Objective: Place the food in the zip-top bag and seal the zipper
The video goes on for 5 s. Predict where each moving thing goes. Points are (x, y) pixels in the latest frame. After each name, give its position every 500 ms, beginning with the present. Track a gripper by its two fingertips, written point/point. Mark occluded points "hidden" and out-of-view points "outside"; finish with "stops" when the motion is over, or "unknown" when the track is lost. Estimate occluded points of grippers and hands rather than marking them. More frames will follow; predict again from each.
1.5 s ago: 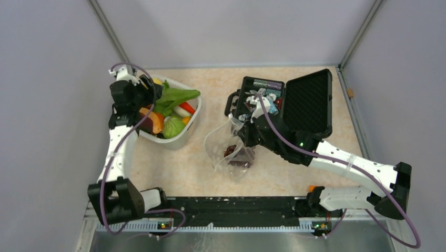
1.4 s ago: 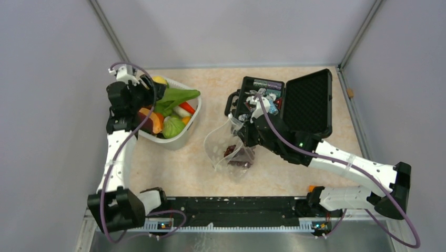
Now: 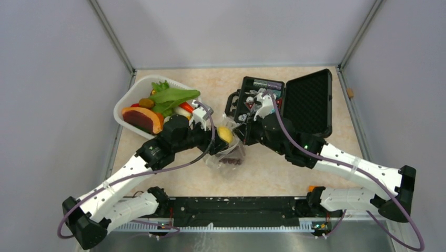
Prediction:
clear zip-top bag: (226, 148) (230, 146) (235, 148) (239, 147) (242, 146) (240, 145) (236, 138) (235, 146) (234, 153) (234, 145) (235, 151)
yellow lemon: (224, 134) (228, 128) (235, 137) (241, 156) (245, 155) (243, 156) (237, 149) (233, 156) (232, 163) (230, 158) (227, 164)
dark red grapes: (231, 157) (234, 154) (237, 154) (238, 150) (238, 148) (238, 148) (236, 140) (240, 148) (242, 154) (239, 146) (243, 156)
robot's left gripper: (218, 136)/(228, 143) (221, 128)/(232, 135) (227, 128)/(240, 137) (226, 130)/(239, 140) (208, 128)/(224, 137) (217, 142)/(221, 144) (222, 128)/(222, 128) (228, 137)/(228, 137) (220, 139)/(220, 139) (221, 130)/(221, 130) (224, 130)/(224, 130)
robot's right gripper: (234, 129)/(234, 129) (234, 128)/(234, 128) (238, 127)/(238, 127) (249, 125)/(249, 125) (252, 127)/(252, 127) (250, 127)/(250, 127) (247, 120)/(247, 120) (239, 128)/(239, 128) (236, 141)/(236, 141) (240, 130)/(240, 130) (237, 132)/(237, 132)

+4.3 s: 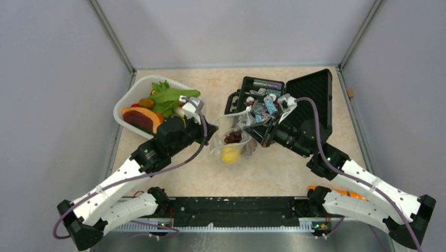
clear zip-top bag: (233, 139) (236, 153) (233, 147) (231, 140) (231, 139) (234, 142) (237, 145) stops
yellow lemon: (231, 154) (228, 165) (225, 163) (222, 161) (226, 161) (234, 162) (243, 164) stops
dark red grapes: (235, 139) (246, 159) (238, 152) (231, 146) (230, 144) (236, 145) (242, 146) stops
robot's left gripper: (218, 127)/(218, 127) (224, 139)/(224, 139) (222, 122)/(222, 122) (220, 127)/(220, 127) (224, 133)/(224, 133) (208, 123)/(225, 130) (172, 106)/(194, 106) (174, 115)/(194, 113) (159, 117)/(178, 111) (159, 107)/(179, 102) (139, 122)/(157, 117)
robot's right gripper: (243, 128)/(243, 128) (237, 135)/(237, 135) (242, 121)/(242, 121) (239, 125)/(239, 125) (241, 128)/(241, 128) (243, 123)/(243, 123) (241, 129)/(241, 129) stops

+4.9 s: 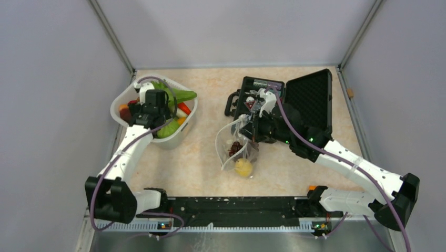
yellow lemon: (243, 167) (243, 167) (243, 167) (243, 167) (243, 167) (243, 167) (243, 167) (239, 167) (226, 161) (232, 161) (236, 158)
dark red grapes: (241, 149) (241, 149) (241, 149) (241, 149) (241, 149) (241, 149) (241, 149) (236, 149) (235, 146) (247, 151) (253, 152)
large orange and maroon food slice: (138, 117) (139, 117) (161, 110) (184, 103) (206, 109) (208, 133) (210, 142) (211, 143) (217, 138) (220, 138) (222, 139)
robot's left gripper: (140, 120)/(160, 113) (144, 119)/(149, 117) (151, 111)/(154, 110) (177, 109)/(180, 109) (194, 117)/(195, 118) (196, 138)/(197, 139) (198, 145)/(199, 145) (200, 146)/(202, 146) (213, 137)/(214, 137) (210, 136)/(212, 136) (219, 138)/(221, 138)

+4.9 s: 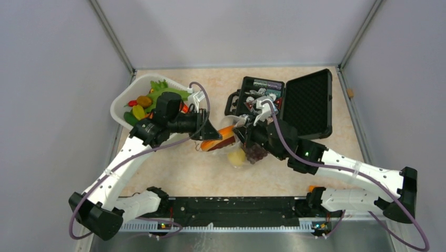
clear zip-top bag: (238, 143) (234, 146) (233, 145) (232, 143) (230, 139) (230, 136) (233, 139) (235, 140) stops
yellow lemon: (237, 157) (226, 162) (227, 160) (230, 157) (229, 154) (228, 153) (233, 157) (235, 160) stops
dark red grapes: (254, 152) (249, 157) (244, 152) (241, 146) (235, 139) (232, 134) (233, 138) (233, 140) stops
large orange and maroon food slice: (223, 138) (215, 145) (215, 144) (215, 141) (213, 135) (206, 121) (185, 98) (161, 85) (161, 91) (160, 97) (160, 99)
robot's left gripper: (220, 137)/(222, 137) (211, 146)/(213, 148) (212, 148)/(214, 149) (209, 144)/(211, 145) (210, 144)/(211, 145) (194, 132)/(197, 134) (188, 127)/(191, 129) (154, 89)/(157, 88) (157, 90)/(175, 84) (142, 99)/(163, 90) (181, 114)/(198, 116)
robot's right gripper: (233, 128)/(233, 128) (233, 129)/(233, 129) (232, 136)/(232, 136) (237, 131)/(237, 131) (235, 132)/(235, 132) (247, 122)/(247, 122) (247, 121)/(247, 121) (245, 123)/(245, 123) stops

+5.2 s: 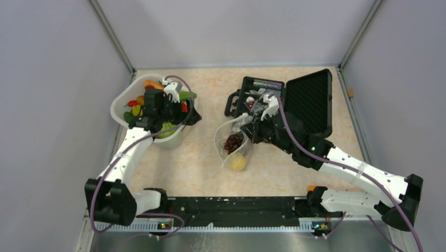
white plastic basket: (155, 111) (155, 111) (179, 116) stops
large orange and maroon food slice: (160, 98) (160, 98) (185, 104) stops
small brown potato: (144, 101) (144, 101) (168, 106) hidden (170, 108) (170, 108) (169, 107) (167, 103) (200, 115) (224, 141) hidden
green cabbage: (167, 127) (168, 128) (191, 136) (192, 136) (192, 136) (192, 136) (192, 136) (192, 136) (192, 136) (192, 136) hidden
green leafy vegetable: (171, 97) (172, 97) (197, 104) stops
red-orange carrot: (183, 108) hidden hidden (210, 117) stops
small yellow-orange fruit: hidden (181, 120) (206, 129) (206, 129) (206, 129) (206, 129) (206, 129) (206, 129) (206, 129) hidden hidden
red chili pepper: (135, 104) (135, 104) (159, 107) hidden hidden hidden hidden hidden hidden (162, 107) (162, 107)
dark green cucumber: (134, 121) (134, 121) (157, 126) hidden (159, 127) (159, 127) (159, 127) (159, 127) (159, 127) hidden (159, 127)
yellow-green starfruit: (139, 112) (139, 112) (162, 116) hidden (164, 118) (164, 118) (164, 118) (164, 118) (164, 118) hidden (164, 118)
robot's left gripper: (185, 115)/(201, 117) (193, 115)/(209, 118) (219, 117)/(233, 123) (197, 92)/(215, 97) (151, 107)/(166, 99) (160, 108)/(171, 101) (163, 105)/(169, 101) (158, 99)/(165, 94) (207, 112)/(211, 116) (226, 137)/(229, 142) (232, 138)/(239, 143)

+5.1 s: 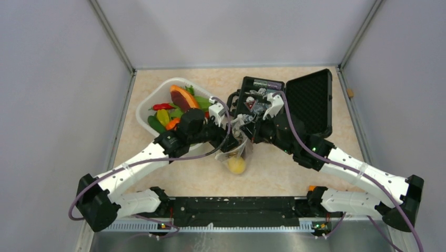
small orange pumpkin: (175, 125) hidden hidden hidden (175, 127) (175, 127) (174, 128) hidden hidden hidden (226, 142)
robot's left gripper: (229, 135)/(240, 143) (223, 125)/(236, 137) (185, 114)/(207, 119) (163, 125)/(183, 122) (165, 121)/(184, 120) (167, 124)/(184, 124) (168, 125)/(181, 125) (165, 121)/(179, 120) (183, 112)/(195, 114) (215, 126)/(221, 134) (222, 139)/(229, 146)

